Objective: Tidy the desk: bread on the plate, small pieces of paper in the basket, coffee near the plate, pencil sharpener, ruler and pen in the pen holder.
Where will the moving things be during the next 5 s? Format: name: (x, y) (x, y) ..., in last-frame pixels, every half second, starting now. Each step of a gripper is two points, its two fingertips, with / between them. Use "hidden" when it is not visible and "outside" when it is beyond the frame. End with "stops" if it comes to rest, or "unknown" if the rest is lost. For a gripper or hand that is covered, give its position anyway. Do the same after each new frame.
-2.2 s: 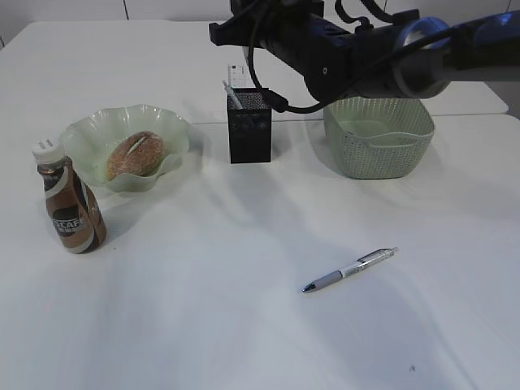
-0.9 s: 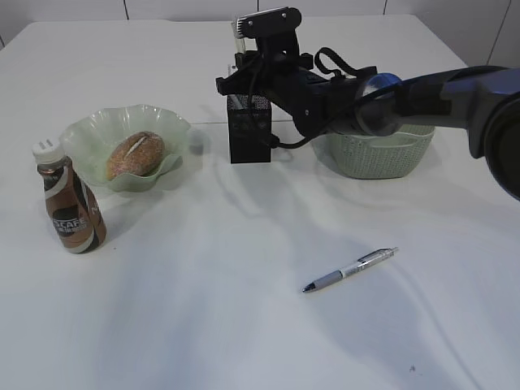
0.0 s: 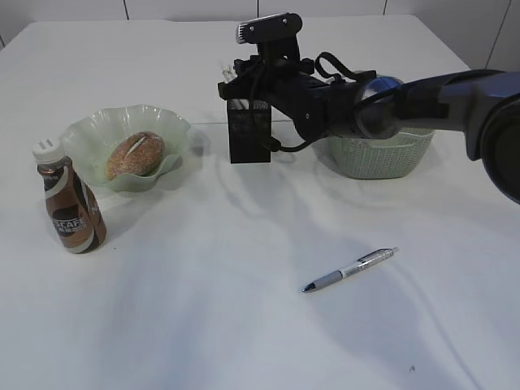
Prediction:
robot's right gripper: (241, 67)/(254, 64) (237, 69)/(253, 65) (236, 48)/(253, 45) (250, 44)/(268, 39) (278, 52)/(298, 51) (325, 76)/(344, 75) (329, 85)/(349, 85) (392, 131)/(416, 132) (408, 204)/(434, 206) (378, 215)/(403, 220) (342, 251)/(388, 263)

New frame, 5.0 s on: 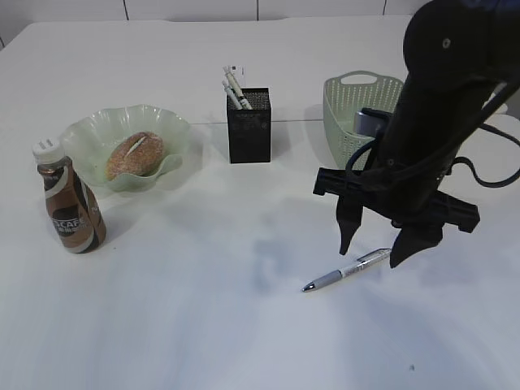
robot's right gripper: (342, 251)/(388, 263) (328, 221)/(365, 243) (332, 241)/(366, 265) (339, 247)/(372, 271) (337, 251)/(368, 276) (336, 257)/(366, 282) (333, 252)/(362, 278) (333, 252)/(362, 278) (334, 258)/(363, 284) (334, 259)/(363, 285) (337, 267)/(366, 292)

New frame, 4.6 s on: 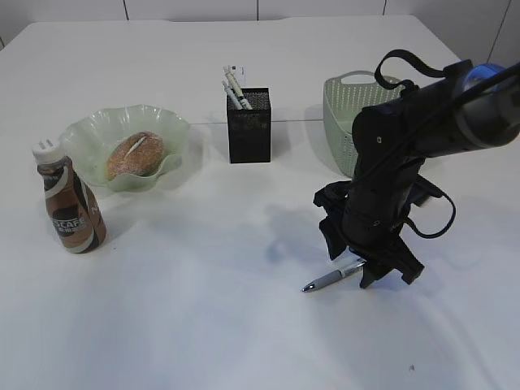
clear pen with grey grip: (350, 270) (350, 272) (350, 275) (350, 277) (355, 272) (341, 229) (320, 188) (303, 155) (290, 127) (277, 100) (265, 59)
robot's right gripper: (334, 259)/(363, 285) (337, 267)/(366, 293) (340, 271)/(363, 291) (344, 279)/(352, 285) (348, 283)/(357, 286) (336, 241)/(345, 242) (315, 207)/(324, 207) (297, 157)/(305, 156) (285, 120)/(292, 118) (271, 92)/(278, 91) (264, 82)/(271, 81)

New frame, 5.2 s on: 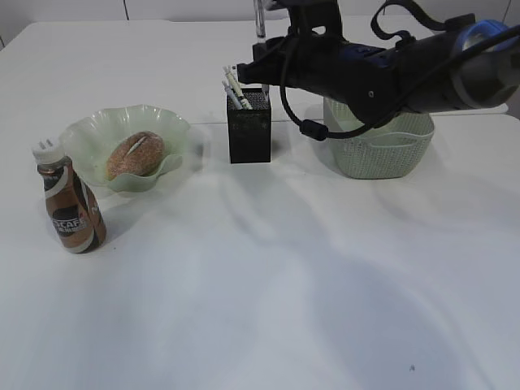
clear pen with grey grip: (262, 46) (253, 25) (250, 41) (248, 56) (247, 69) (253, 73) (255, 91) (257, 107) stops
robot's right gripper: (260, 65)/(267, 64) (251, 33)/(258, 31) (242, 45)/(248, 44) (242, 65)/(248, 63) (249, 75)/(255, 74) (252, 78)/(258, 76) (250, 89)/(260, 86) (248, 88)/(262, 85) (257, 61)/(272, 58) outside outside

